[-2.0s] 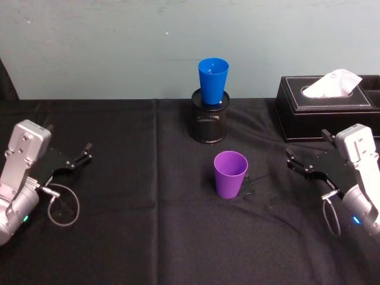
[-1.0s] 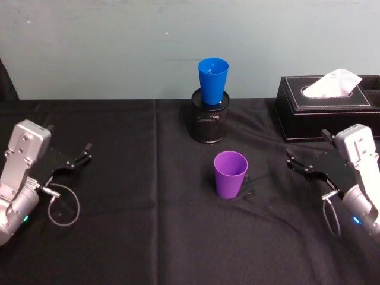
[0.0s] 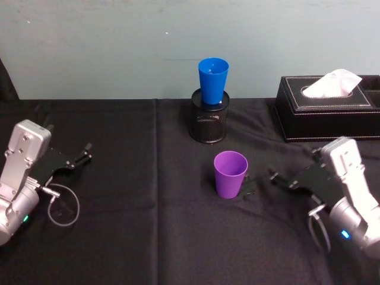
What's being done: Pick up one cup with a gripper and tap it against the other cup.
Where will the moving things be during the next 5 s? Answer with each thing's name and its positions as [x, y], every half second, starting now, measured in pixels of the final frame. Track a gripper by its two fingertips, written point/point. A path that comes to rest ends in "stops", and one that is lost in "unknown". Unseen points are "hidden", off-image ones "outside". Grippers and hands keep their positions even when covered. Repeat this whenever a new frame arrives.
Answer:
purple cup: [230, 174] [230, 173] [228, 171] [227, 163] [232, 142] [233, 139] stops
robot's right gripper: [270, 169]/[301, 150] [229, 182]/[258, 163] [213, 174]/[241, 157] [211, 165]/[235, 151] [217, 137]/[240, 125] stops

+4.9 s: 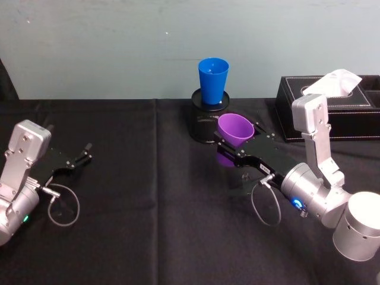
purple cup: [233, 139] [233, 139] [233, 139] [233, 139] [233, 139] [231, 135] [219, 119] [219, 111] [219, 104] [218, 96] [218, 96]
robot's right gripper: [217, 135]/[240, 122] [217, 135]/[240, 122] [217, 135]/[240, 122] [217, 135]/[240, 122] [217, 135]/[240, 122] [214, 131]/[236, 117] [203, 115]/[225, 103] [204, 99]/[226, 89] [204, 93]/[226, 83] stops

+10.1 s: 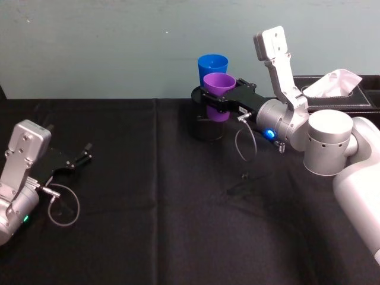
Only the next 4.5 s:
purple cup: [218, 96] [218, 96] [218, 96] [222, 110] [225, 140] [224, 158] [224, 161] stops
robot's right gripper: [203, 91]/[225, 81] [203, 91]/[225, 81] [203, 91]/[225, 81] [206, 101]/[228, 90] [209, 145]/[231, 130] [207, 156]/[230, 144] [205, 159]/[233, 144] [219, 132]/[254, 116] [275, 127]/[313, 114] [273, 131]/[309, 118]

